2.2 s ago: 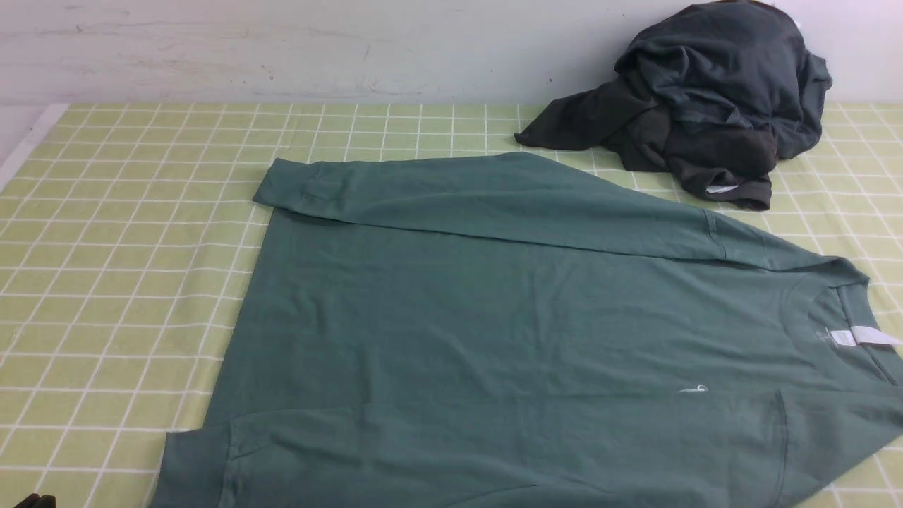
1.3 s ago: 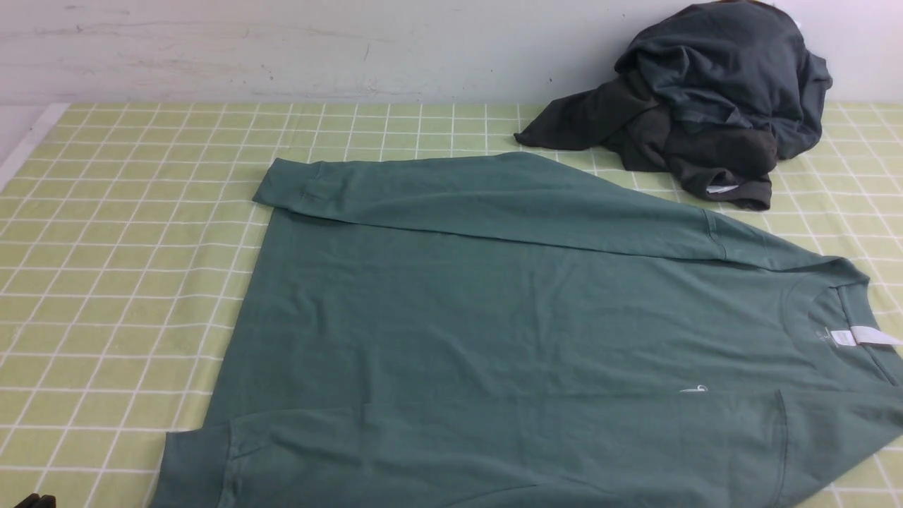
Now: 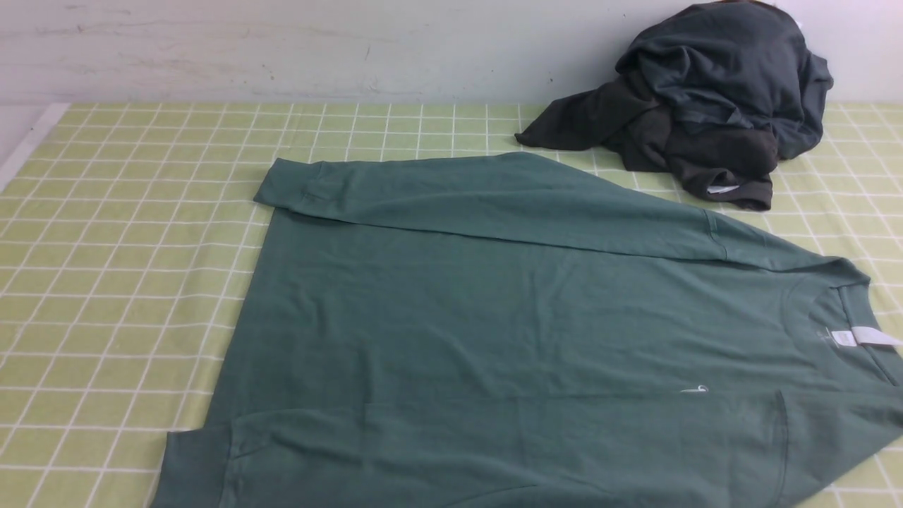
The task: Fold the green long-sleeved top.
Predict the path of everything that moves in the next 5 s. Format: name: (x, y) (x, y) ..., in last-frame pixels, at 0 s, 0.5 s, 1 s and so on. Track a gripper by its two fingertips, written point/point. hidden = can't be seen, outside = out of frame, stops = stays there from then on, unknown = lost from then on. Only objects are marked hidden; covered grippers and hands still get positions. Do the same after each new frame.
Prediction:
robot's left gripper: outside (71, 352)/(72, 352) (170, 438)/(205, 433) (199, 407)/(202, 407) (229, 218)/(232, 218) (252, 187)/(274, 188) (269, 190)/(279, 190) (243, 120)/(244, 120) (176, 345)/(189, 347) (192, 475)/outside outside
robot's right gripper: outside outside (804, 439)/(804, 439) (797, 437)/(797, 437) (797, 436)/(797, 436) (796, 432)/(796, 432) (801, 426)/(801, 426) (798, 429)/(798, 429) (786, 432)/(786, 432) (768, 439)/(768, 439) (760, 445)/(760, 445)

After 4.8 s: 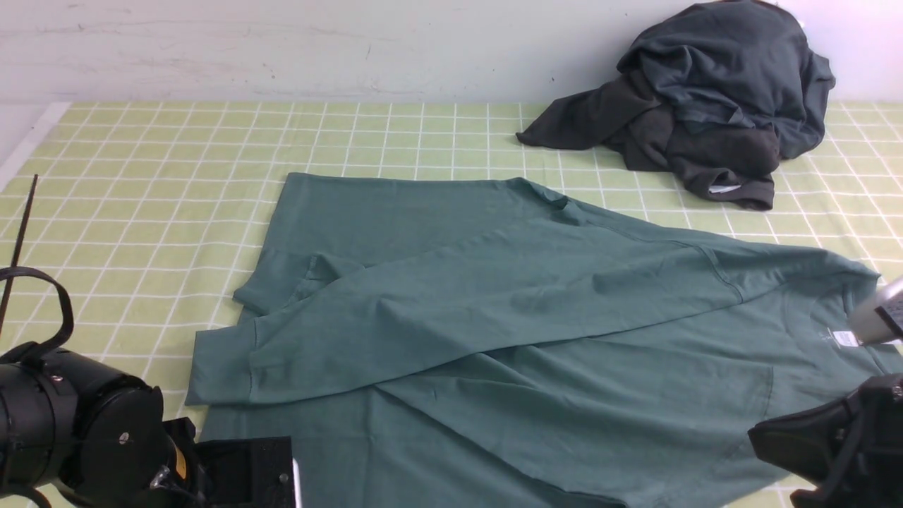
green long-sleeved top: (523, 356) (521, 358) (519, 360) (517, 361) (513, 344) (512, 279) (518, 256) (518, 257) (518, 256) (516, 254) (510, 253)
robot's left gripper: outside outside outside outside (197, 484)/(198, 485) (257, 178)/(258, 179) (275, 153)/(294, 159) (235, 85)/(250, 90) (295, 121)/(295, 121) (68, 283)/(68, 283) (71, 468)/(71, 468)
robot's right gripper: (761, 440)/(761, 440) (745, 438)/(745, 438) (758, 449)/(767, 403) (766, 495)/(763, 463) (760, 433)/(761, 432) (715, 215)/(716, 215) (656, 180)/(668, 170) (698, 184)/(708, 181) (534, 199)/(534, 199) (657, 112)/(675, 111) (821, 262)/(887, 274)

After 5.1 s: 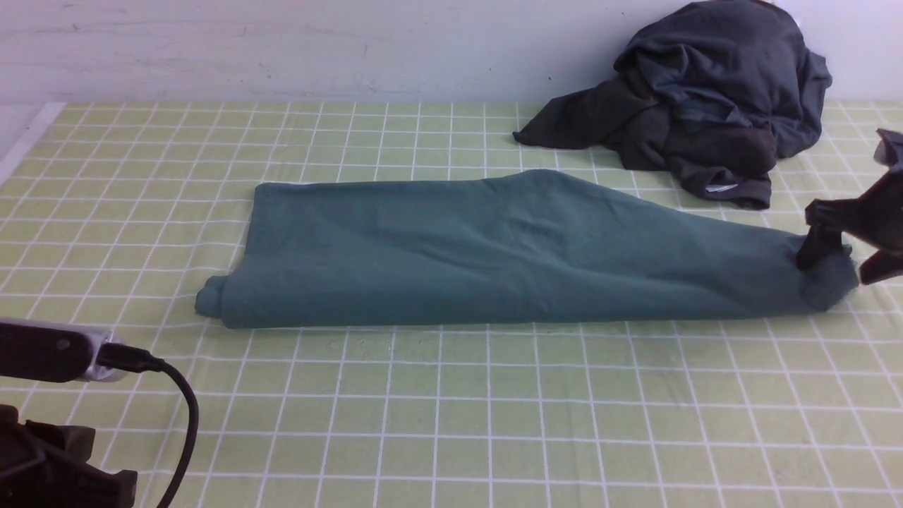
green long-sleeved top: (509, 253) (560, 251) (536, 237) (510, 254) stops
robot's left gripper: (79, 445)/(79, 445) (85, 444)/(85, 444) (96, 449)/(96, 449) (93, 465)/(93, 465) (100, 446)/(100, 446) (100, 446)/(100, 446) (100, 446)/(100, 446) (100, 446)/(100, 446) (99, 447)/(99, 447) (99, 451)/(99, 451) (96, 464)/(96, 464)
robot's right gripper: (803, 269)/(860, 284) (883, 222)/(886, 222) (603, 58)/(605, 59) (384, 121)/(414, 129) (362, 276)/(362, 276) outside outside outside (867, 458)/(868, 458) outside outside

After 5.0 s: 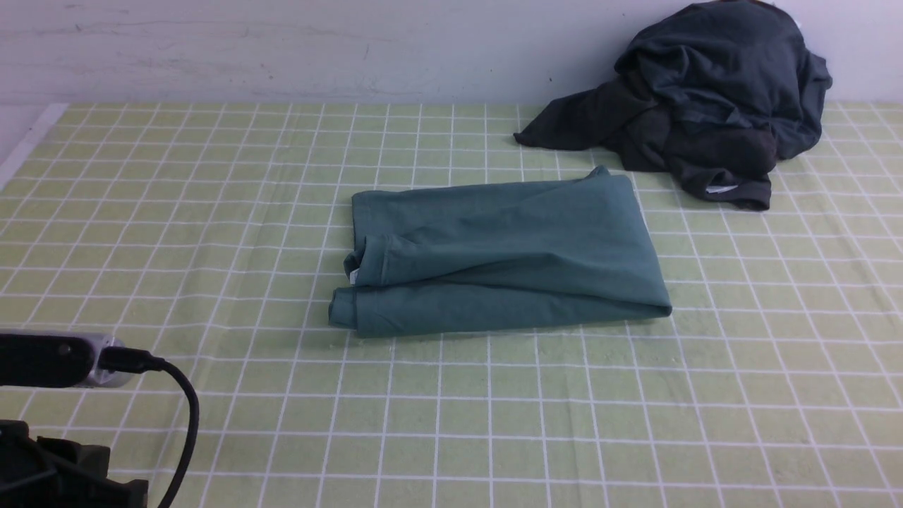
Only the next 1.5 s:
robot's left gripper: (97, 462)/(97, 462) (10, 507)/(10, 507) outside outside

